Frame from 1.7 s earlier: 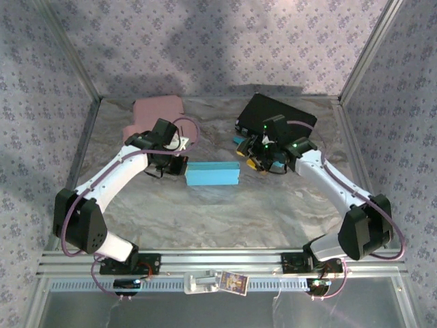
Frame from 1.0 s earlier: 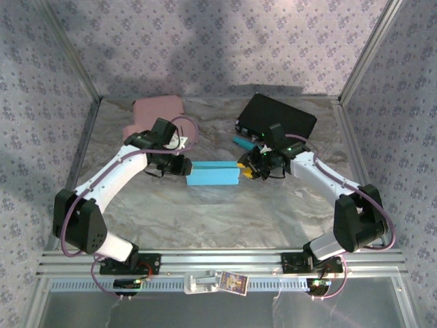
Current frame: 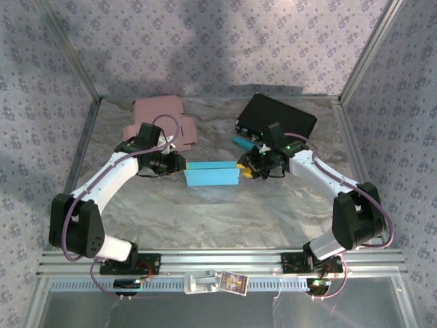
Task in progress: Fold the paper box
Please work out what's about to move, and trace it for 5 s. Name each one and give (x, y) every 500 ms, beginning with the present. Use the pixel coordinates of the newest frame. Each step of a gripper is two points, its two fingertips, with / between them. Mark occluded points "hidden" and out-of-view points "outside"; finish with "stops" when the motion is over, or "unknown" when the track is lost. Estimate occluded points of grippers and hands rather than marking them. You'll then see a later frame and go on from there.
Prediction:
teal paper box: (212, 174) (222, 180) (230, 186) (231, 189) (232, 188) (243, 195) (275, 196) (293, 193) stops
pink cardboard box blank: (160, 128) (160, 128) (160, 128) (160, 128) (160, 128) (160, 128) (160, 128) (160, 128) (160, 128) (163, 133) (181, 156)
robot's left gripper: (182, 170)/(186, 168) (193, 176)/(195, 176) (205, 207)/(209, 206) (187, 177)/(196, 174) (203, 188)/(211, 186) (211, 192)/(217, 191) (246, 193)/(251, 193) (269, 183)/(276, 182) (191, 138)/(199, 133) (153, 148)/(159, 143) (180, 183)/(187, 179)
robot's right gripper: (239, 167)/(243, 172) (247, 168)/(253, 174) (274, 187)/(280, 195) (256, 188)/(263, 195) (254, 174)/(262, 180) (256, 182)/(266, 185) (287, 192)/(297, 197) (297, 175)/(306, 181) (251, 159)/(260, 164) (228, 153)/(238, 158) (232, 156)/(241, 161)

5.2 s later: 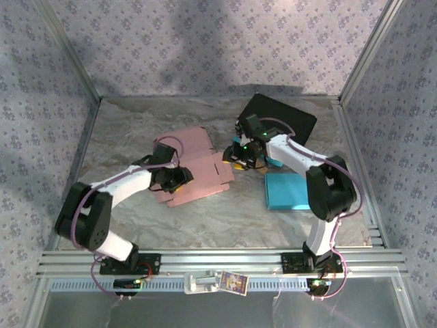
robot's left gripper: (182, 186)/(190, 180) (143, 172)/(152, 165) (149, 176)/(160, 173) (154, 180)/(163, 176) (154, 176)/(162, 172) (155, 173)/(159, 170) (155, 171)/(158, 169) (155, 167)/(159, 163) (158, 168)/(161, 165) (160, 170)/(163, 166) (163, 173)/(166, 169)
robot's right gripper: (225, 161)/(234, 166) (221, 168)/(229, 171) (223, 171)/(231, 173) (225, 169)/(232, 172) (226, 169)/(233, 172) stops

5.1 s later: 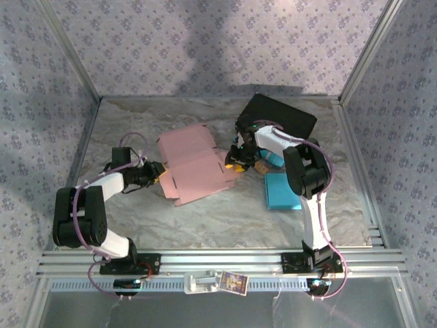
pink cardboard box blank: (194, 165) (186, 155) (178, 144) (176, 141) (177, 140) (178, 140) (182, 137) (195, 141) (209, 159) (212, 176) (213, 173)
robot's left gripper: (164, 174)/(166, 171) (164, 168)/(165, 168) (157, 147)/(158, 147) (158, 147)/(158, 147) (158, 147)/(158, 147) (158, 147)/(158, 147) (158, 148)/(158, 147) (133, 130)/(139, 119) (135, 140)/(141, 131) (145, 166)/(151, 161) (159, 176)/(164, 173)
robot's right gripper: (228, 167)/(235, 170) (231, 160)/(241, 164) (209, 157)/(218, 171) (202, 152)/(204, 161) (204, 149)/(204, 153) (206, 147)/(207, 151) (205, 147)/(205, 147) (213, 116)/(213, 116) (209, 131)/(209, 131) (201, 142)/(201, 142) (201, 145)/(202, 145)

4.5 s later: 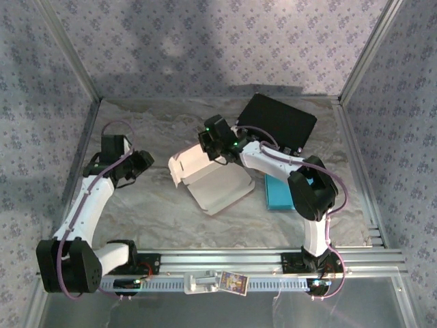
pink cardboard box blank: (212, 176) (213, 173) (214, 169) stops
robot's left gripper: (145, 165)/(151, 160) (159, 176)/(164, 173) (173, 177)/(180, 177) (176, 178)/(183, 179) (181, 177)/(187, 178) (182, 177)/(187, 178) (183, 176)/(188, 176) (185, 175)/(190, 176) (185, 176)/(192, 178) (188, 176)/(194, 178) (185, 174)/(190, 175)

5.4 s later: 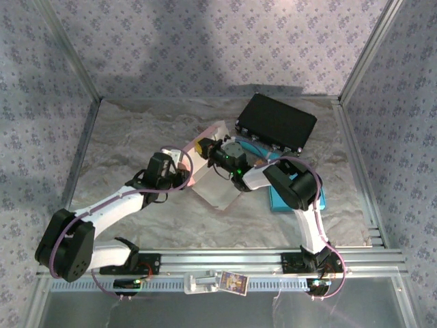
pink cardboard box blank: (214, 167) (210, 163) (210, 161) (211, 161) (212, 163) (212, 163) (212, 163) (212, 163) (212, 162) (208, 157) (204, 159)
robot's left gripper: (182, 173)/(187, 174) (177, 170)/(183, 171) (180, 170)/(184, 171) (180, 169)/(186, 170) (182, 170)/(188, 171) (181, 170)/(186, 171) (182, 166)/(183, 166) (181, 163)/(184, 163) (182, 160)/(182, 160) (178, 158)/(178, 158) (168, 161)/(168, 161)
robot's right gripper: (196, 141)/(196, 141) (193, 139)/(193, 139) (195, 137)/(195, 137) (195, 137)/(195, 138) (194, 139)/(194, 139) (197, 142)/(197, 142) (198, 140)/(198, 141) (198, 139)/(198, 139) (199, 138)/(199, 138) (199, 133)/(201, 144) (219, 111)/(229, 121)

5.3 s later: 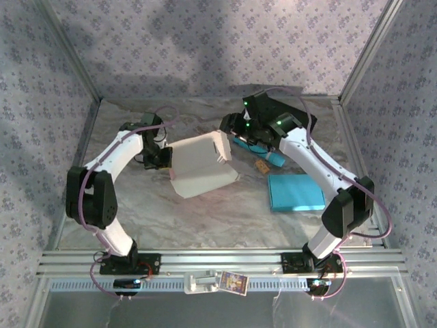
pink cardboard box blank: (202, 164) (200, 171) (203, 174) (205, 174) (206, 173) (208, 166) (213, 153) (217, 149) stops
robot's left gripper: (168, 168)/(168, 168) (169, 175)/(169, 175) (173, 172)/(173, 172) (174, 172)/(174, 172) (175, 170)/(175, 170) (175, 168)/(175, 168) (185, 151)/(185, 151) (192, 146)/(192, 146) (192, 148)/(192, 148) stops
robot's right gripper: (223, 128)/(236, 135) (216, 143)/(230, 148) (211, 142)/(222, 149) (217, 132)/(228, 137) (214, 137)/(225, 141) (216, 140)/(227, 144) (270, 116)/(278, 121) (251, 112)/(256, 113) (243, 118)/(248, 116) (239, 122)/(245, 120) (235, 126)/(243, 122)

